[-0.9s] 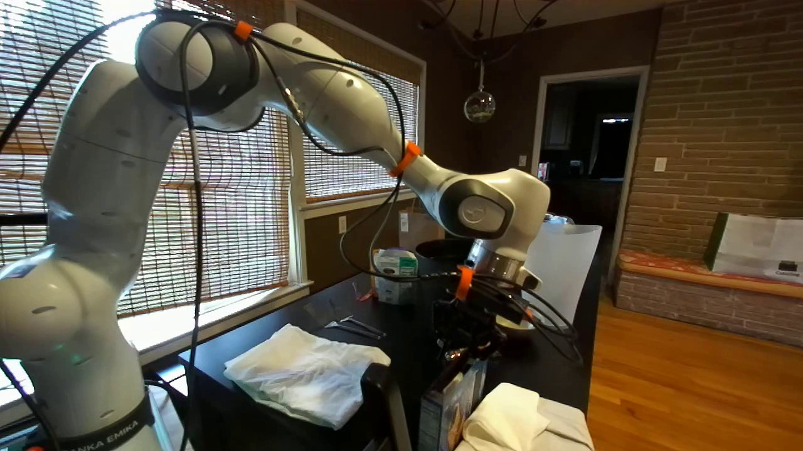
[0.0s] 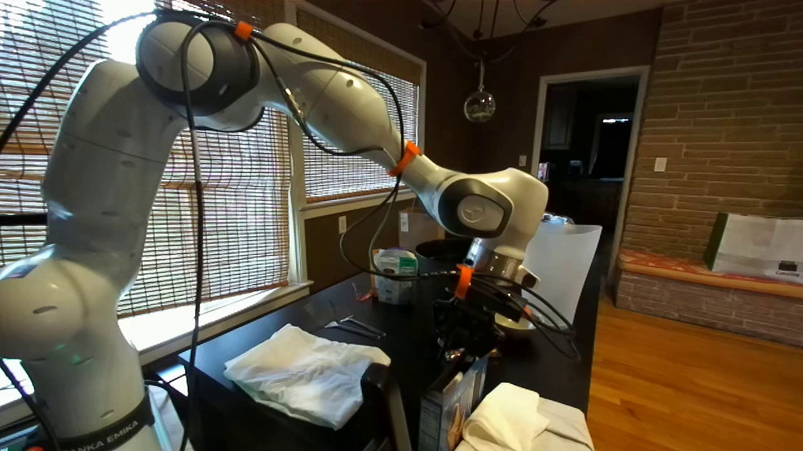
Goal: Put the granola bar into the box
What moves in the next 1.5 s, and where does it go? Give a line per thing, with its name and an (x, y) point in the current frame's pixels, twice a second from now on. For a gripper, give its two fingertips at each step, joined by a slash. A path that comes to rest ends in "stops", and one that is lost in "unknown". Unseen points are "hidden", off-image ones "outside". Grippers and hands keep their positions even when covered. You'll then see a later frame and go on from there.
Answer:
gripper: (459, 370)/(443, 361) (473, 366)/(435, 345) (480, 345)/(437, 324) (491, 286)/(445, 276)

